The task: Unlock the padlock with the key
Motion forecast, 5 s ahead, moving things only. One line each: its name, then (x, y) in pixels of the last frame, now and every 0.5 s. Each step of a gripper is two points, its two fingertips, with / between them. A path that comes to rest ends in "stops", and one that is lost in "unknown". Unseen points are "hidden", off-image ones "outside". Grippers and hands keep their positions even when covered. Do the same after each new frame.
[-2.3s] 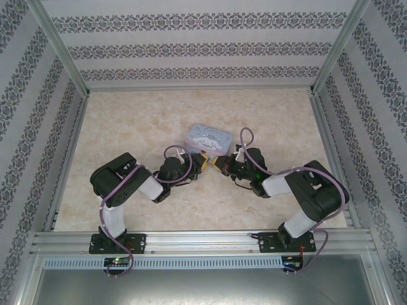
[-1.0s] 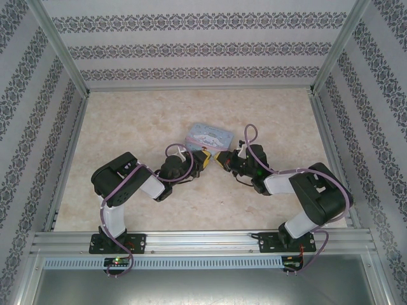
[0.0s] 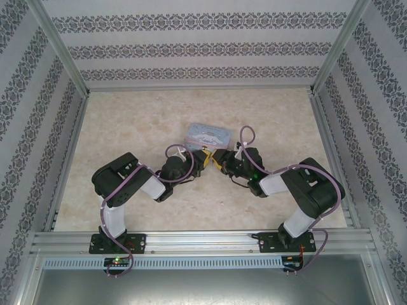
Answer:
blue and pink cartoon tin box: (208, 140) (214, 144) (218, 148) (218, 148) (218, 148) (218, 147) (216, 146) (214, 144) (212, 143) stops
small teal padlock: (205, 154) (209, 163) (211, 167) hidden hidden hidden hidden hidden (212, 163) stops
small metal key: (212, 160) (216, 167) (218, 172) hidden hidden hidden hidden hidden (214, 172) stops
robot's left gripper: (210, 155)/(210, 154) (216, 166)/(216, 165) (216, 169)/(216, 169) (216, 170)/(216, 169) (216, 170)/(216, 169) (214, 169)/(215, 168) (214, 170)/(214, 169) (205, 174)/(210, 167) (193, 162)/(205, 154) (179, 153)/(197, 146) (178, 157)/(196, 150)
robot's right gripper: (211, 154)/(213, 159) (217, 155)/(222, 162) (221, 169)/(231, 169) (219, 180)/(227, 176) (217, 177)/(223, 175) (218, 174)/(218, 174) (215, 172)/(227, 169) (211, 170)/(222, 170) (216, 158)/(227, 161) (217, 162)/(225, 164) (210, 166)/(217, 167)

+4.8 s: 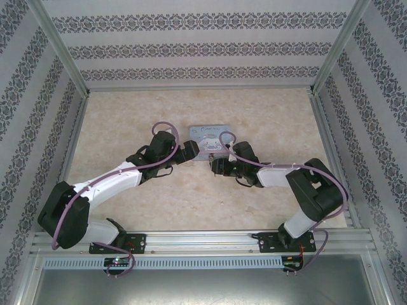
small teal padlock: (212, 163) (212, 163) (214, 163) (216, 163) (217, 163) (217, 163) (218, 161) (221, 157) (223, 153) (224, 152) (233, 149)
small metal key: (214, 172) (213, 172) (214, 172) (215, 172) (216, 172) (215, 172) (215, 170) (218, 165) (219, 161) (220, 161) (228, 157)
robot's left gripper: (177, 155)/(196, 148) (177, 157)/(195, 150) (177, 154)/(197, 149) (178, 145)/(199, 145) (179, 147)/(201, 150) (181, 149)/(203, 151) (182, 149)/(204, 150) (185, 148)/(206, 149) (187, 148)/(208, 148) (189, 147)/(209, 148) (191, 147)/(210, 147)
robot's right gripper: (212, 166)/(220, 167) (213, 165)/(213, 165) (216, 165)/(216, 165) (217, 166)/(218, 166) (218, 165)/(218, 165) (217, 165)/(217, 165) (218, 163)/(218, 163) (222, 158)/(222, 158) (224, 155)/(224, 155) (225, 154)/(225, 155) (230, 145)/(230, 145)

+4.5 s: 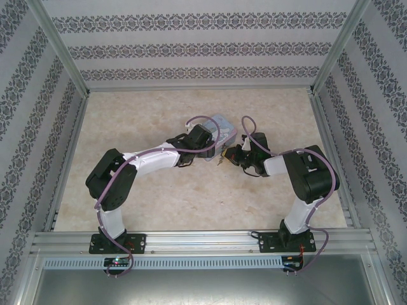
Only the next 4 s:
small teal padlock: (224, 152) (233, 149) (241, 146) (249, 159) (250, 162) stops
small metal key: (220, 161) (228, 157) (236, 152) (242, 161) (243, 164) stops
robot's left gripper: (189, 147)/(209, 148) (191, 147)/(210, 147) (191, 146)/(211, 147) (188, 152)/(210, 155) (176, 136)/(199, 137) (117, 134)/(143, 132) (110, 144)/(134, 144) (121, 142)/(143, 143) (122, 143)/(144, 144)
robot's right gripper: (225, 154)/(225, 155) (230, 144)/(230, 144) (241, 145)/(241, 146) (247, 159)/(249, 163) (254, 149)/(264, 163) (279, 130)/(296, 143) (279, 137)/(302, 144) (269, 145)/(291, 148) (263, 136)/(284, 136)

